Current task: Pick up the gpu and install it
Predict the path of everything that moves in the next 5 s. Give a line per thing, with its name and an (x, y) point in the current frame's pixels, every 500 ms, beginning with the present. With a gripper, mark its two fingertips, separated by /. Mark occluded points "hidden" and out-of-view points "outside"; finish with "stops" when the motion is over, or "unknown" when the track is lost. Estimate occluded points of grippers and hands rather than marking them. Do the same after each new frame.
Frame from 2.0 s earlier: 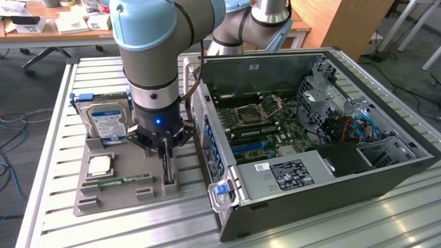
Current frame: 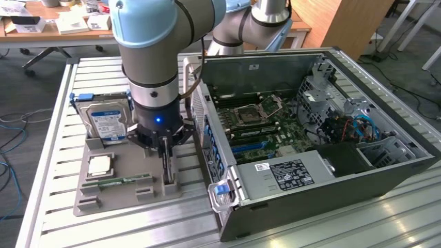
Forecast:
black graphics card: (166, 156) (166, 152) (165, 149) (165, 145) (164, 141) (163, 135) (162, 129) (162, 123) (161, 118) (160, 113) (160, 107)
gripper: (170, 154)/(162, 155) (169, 152)/(161, 153) (169, 148)/(161, 149) (168, 143)/(160, 144) (168, 138)/(159, 139) (167, 132)/(159, 133) (167, 126)/(158, 126) (166, 120)/(157, 121) (166, 114)/(156, 115) (165, 110)/(156, 110) (165, 104)/(155, 105)

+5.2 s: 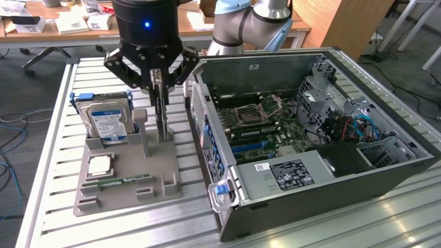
black graphics card: (160, 105) (159, 99) (159, 91) (158, 86) (157, 80) (157, 78) (158, 77) (160, 77) (164, 77) (169, 76) (176, 75)
gripper: (165, 102)/(155, 103) (164, 96)/(154, 97) (163, 89)/(153, 90) (163, 82)/(152, 83) (162, 77)/(151, 77) (162, 76)/(151, 76) (162, 76)/(151, 76) (164, 76)/(153, 76) (169, 75)/(158, 76) (173, 75)/(162, 75) (179, 74)/(168, 75)

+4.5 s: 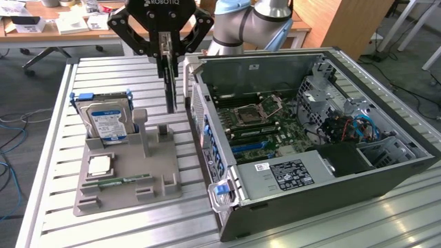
black graphics card: (169, 76) (176, 75) (183, 75) (189, 74) (198, 73) (209, 73) (221, 72) (232, 71) (242, 71) (250, 70) (259, 69)
gripper: (173, 75)/(162, 75) (179, 74)/(168, 75) (185, 74)/(174, 74) (191, 73)/(181, 74) (199, 72)/(189, 73) (210, 72)/(199, 72) (220, 71)/(210, 71) (232, 70)/(222, 70) (242, 69)/(233, 69) (251, 68)/(242, 68) (258, 67)/(249, 68)

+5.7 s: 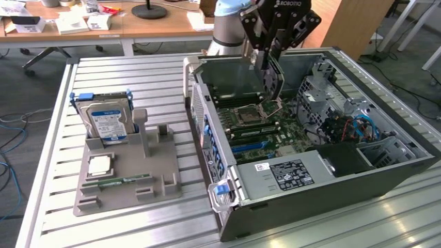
black graphics card: (269, 68) (277, 68) (285, 67) (292, 66) (299, 66) (305, 65) (312, 65) (318, 64) (320, 67) (317, 72) (316, 75)
gripper: (269, 66)/(260, 67) (277, 66)/(269, 66) (285, 65)/(276, 65) (292, 64)/(284, 65) (300, 63)/(292, 64) (308, 63)/(301, 63) (316, 62)/(308, 63) (323, 61)/(316, 62) (325, 61)/(318, 62) (324, 63)/(317, 64) (319, 75)/(312, 75)

